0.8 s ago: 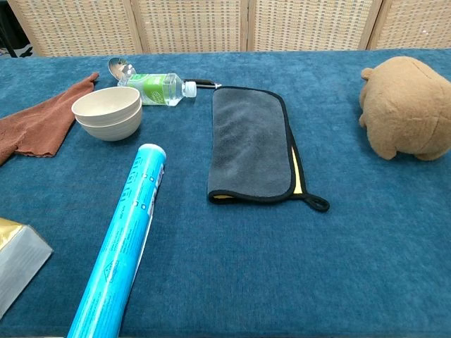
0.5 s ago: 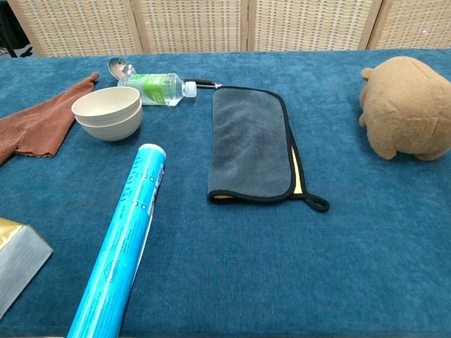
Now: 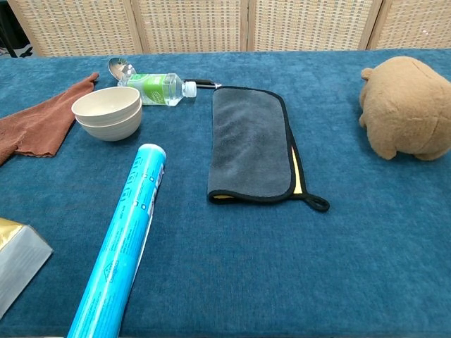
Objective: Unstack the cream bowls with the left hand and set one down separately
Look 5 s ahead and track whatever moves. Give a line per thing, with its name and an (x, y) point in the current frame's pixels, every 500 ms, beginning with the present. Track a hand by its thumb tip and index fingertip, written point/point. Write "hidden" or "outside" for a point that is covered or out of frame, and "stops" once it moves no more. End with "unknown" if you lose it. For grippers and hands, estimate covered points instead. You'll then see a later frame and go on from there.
left robot hand: outside outside (0, 110)/(6, 92) (20, 97)/(43, 82) (37, 109)/(58, 86) (58, 119)/(78, 90) (85, 125)/(104, 95) (87, 127)/(104, 100) (89, 127)/(102, 106) (90, 126)/(99, 111) (93, 124)/(93, 115)

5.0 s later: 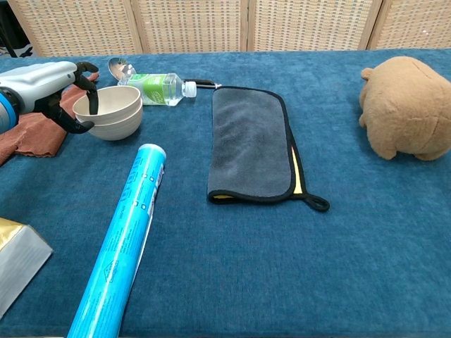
cream bowl: (107, 108) (104, 99) (104, 81) (95, 78) (81, 82) (60, 105) (44, 126) (38, 144) (35, 156) (33, 175) (36, 175)
left robot hand: (93, 124)/(93, 115) (91, 121)/(90, 113) (89, 104)/(88, 94) (75, 102)/(73, 92) (59, 108)/(55, 97) (37, 132)/(33, 121) (18, 154)/(15, 143) (11, 171)/(7, 161) (6, 182)/(4, 173) (2, 192)/(1, 182) (0, 192)/(35, 137)

